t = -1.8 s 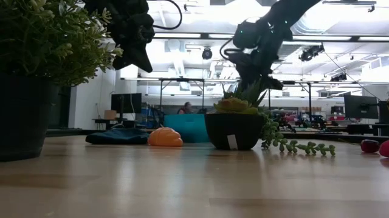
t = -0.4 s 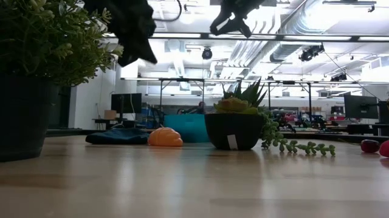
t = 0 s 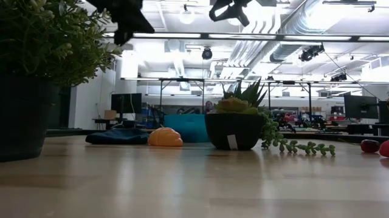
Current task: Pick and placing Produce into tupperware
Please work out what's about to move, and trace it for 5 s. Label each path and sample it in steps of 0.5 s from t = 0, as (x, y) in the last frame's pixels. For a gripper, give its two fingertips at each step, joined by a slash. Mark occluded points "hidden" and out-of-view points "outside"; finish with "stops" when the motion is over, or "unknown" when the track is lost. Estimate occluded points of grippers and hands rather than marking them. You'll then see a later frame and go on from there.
robot's left gripper: (153, 26)/(153, 26) (141, 11)/(141, 11) (139, 14)/(139, 14) (139, 14)/(139, 14) (139, 14)/(139, 14) (139, 14)/(139, 14) (137, 16)/(137, 16) stops
robot's right gripper: (210, 14)/(213, 20) (202, 17)/(204, 23) (194, 33)/(197, 38) (193, 52)/(196, 56) (196, 73)/(199, 76) (194, 92)/(197, 94) (192, 107)/(194, 109) (192, 112)/(194, 114) (192, 112)/(195, 114) (192, 111)/(195, 113) (190, 72)/(193, 75)

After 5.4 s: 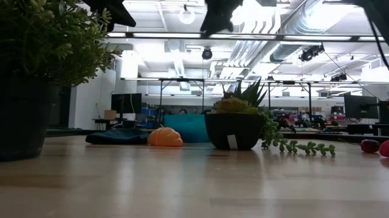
robot's left gripper: (134, 18)/(134, 18) (134, 14)/(134, 14) (140, 9)/(140, 9) (139, 6)/(139, 6) (140, 6)/(140, 6) (139, 4)/(139, 4) (138, 4)/(138, 4) (138, 4)/(138, 4) (130, 11)/(130, 11) (128, 5)/(128, 5) (127, 3)/(127, 2)
robot's right gripper: (201, 33)/(204, 38) outside/(240, 4) outside outside outside outside/(340, 13) (356, 7)/(354, 22) (359, 17)/(361, 31) (384, 37)/outside outside outside

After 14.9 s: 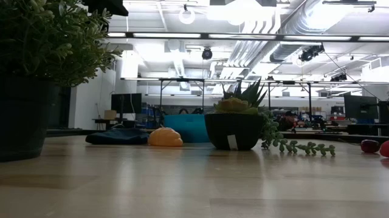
robot's right gripper: outside outside (290, 19)/(289, 21) (260, 37)/(260, 38) (236, 56)/(236, 58) (221, 72)/(222, 73) (211, 89)/(212, 90) (209, 104)/(211, 104) (210, 107)/(212, 108) stops

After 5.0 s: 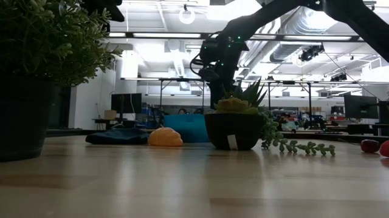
robot's left gripper: (122, 12)/(122, 12) (120, 14)/(120, 14) (121, 15)/(121, 15) (121, 15)/(121, 15) (121, 15)/(121, 15) (121, 15)/(121, 15) (119, 10)/(119, 10) (123, 16)/(123, 16) (144, 35)/(143, 33) (164, 51)/(157, 39) (169, 88)/(161, 80)
robot's right gripper: (212, 108)/(214, 109) (212, 121)/(214, 122) (213, 124)/(215, 124) (212, 123)/(216, 125) (213, 119)/(217, 120) (209, 94)/(213, 96) (209, 89)/(212, 91) (199, 58)/(201, 62) (240, 23)/(242, 28) (275, 42)/(276, 48) (276, 42)/(277, 48)

